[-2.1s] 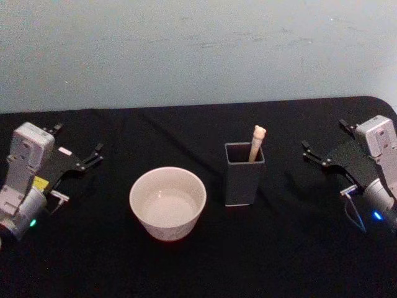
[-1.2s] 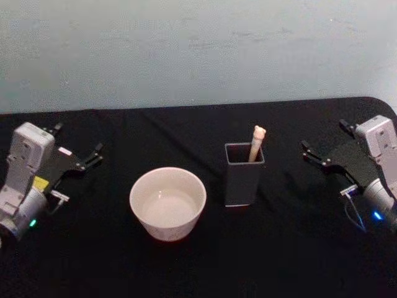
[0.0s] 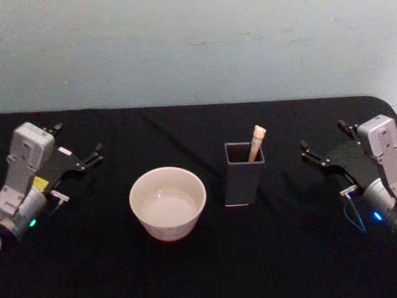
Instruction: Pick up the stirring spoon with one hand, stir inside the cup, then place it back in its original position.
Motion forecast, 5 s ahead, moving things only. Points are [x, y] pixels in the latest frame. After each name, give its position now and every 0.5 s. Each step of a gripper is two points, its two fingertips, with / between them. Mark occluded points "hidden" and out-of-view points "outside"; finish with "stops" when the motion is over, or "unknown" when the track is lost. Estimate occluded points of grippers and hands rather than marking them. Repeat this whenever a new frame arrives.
metal spoon with cream handle: [252, 161] [252, 161] [252, 161] [252, 161] [252, 161] [252, 161] [252, 161] [253, 160] [252, 150] [251, 128] [250, 112]
robot's right gripper: [306, 144]/[341, 124] [296, 146]/[330, 128] [272, 150]/[301, 133] [248, 145]/[275, 128] [238, 142]/[264, 124] [239, 141]/[264, 125] [245, 137]/[258, 128] [250, 135]/[256, 131] [248, 124]/[254, 120] [247, 99]/[254, 94] [249, 76]/[256, 71]

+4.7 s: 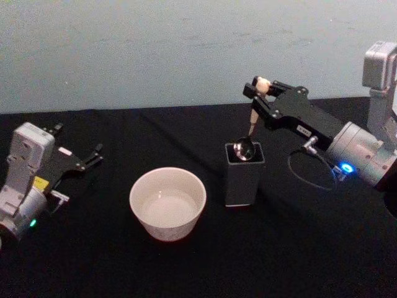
metal spoon with cream handle: [252, 120] [249, 107] [223, 126] [197, 145] [175, 162] [169, 171] [167, 175] [172, 172] [179, 178] [169, 189] [165, 182]
robot's right gripper: [249, 88]/[256, 83] [241, 73]/[248, 68] [209, 78]/[215, 72] [174, 108]/[179, 101] [159, 136]/[164, 129] [152, 149]/[156, 142] [147, 150]/[151, 143] [155, 145]/[159, 139] [167, 151]/[171, 144] [154, 166]/[158, 159] [141, 160]/[145, 153]

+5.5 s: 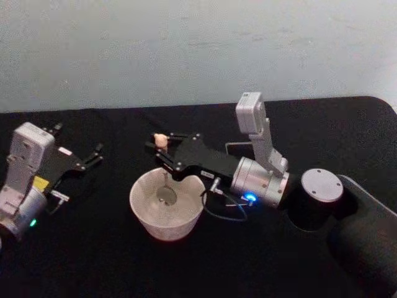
metal spoon with cream handle: [164, 171] [179, 171] [169, 182] [166, 186] [171, 178] [177, 171] [175, 177] [167, 190] [155, 184] [164, 173] [170, 166]
robot's right gripper: [149, 145]/[154, 139] [164, 144]/[169, 138] [161, 158]/[166, 151] [143, 163]/[147, 156] [142, 148]/[147, 142] [159, 141]/[164, 134] [169, 148]/[174, 141] [151, 167]/[156, 160] [140, 159]/[144, 152] [150, 145]/[155, 138] [156, 141]/[161, 135]

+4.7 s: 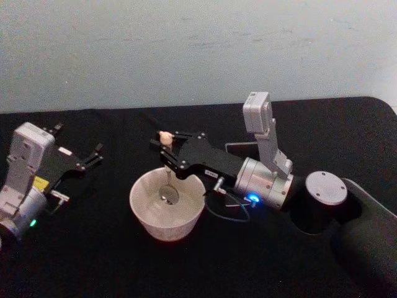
metal spoon with cream handle: [168, 169] [172, 164] [182, 142] [216, 120] [234, 116] [241, 126] [248, 136] [246, 153] [245, 162] [246, 163] [248, 162]
robot's right gripper: [154, 143]/[159, 136] [159, 137]/[164, 131] [170, 115]/[175, 109] [204, 87]/[209, 80] [241, 77]/[247, 71] [247, 86]/[253, 80] [244, 104]/[250, 99] [239, 127]/[245, 123] [237, 137]/[243, 133] [235, 137]/[243, 131] [229, 140]/[248, 125]

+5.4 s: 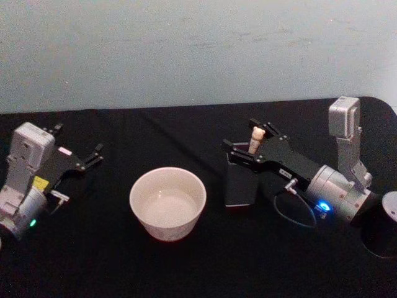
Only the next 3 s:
robot's right gripper: [226, 144]/[252, 123] [250, 94]/[281, 77] [286, 101]/[321, 92] [274, 130]/[307, 120] stops

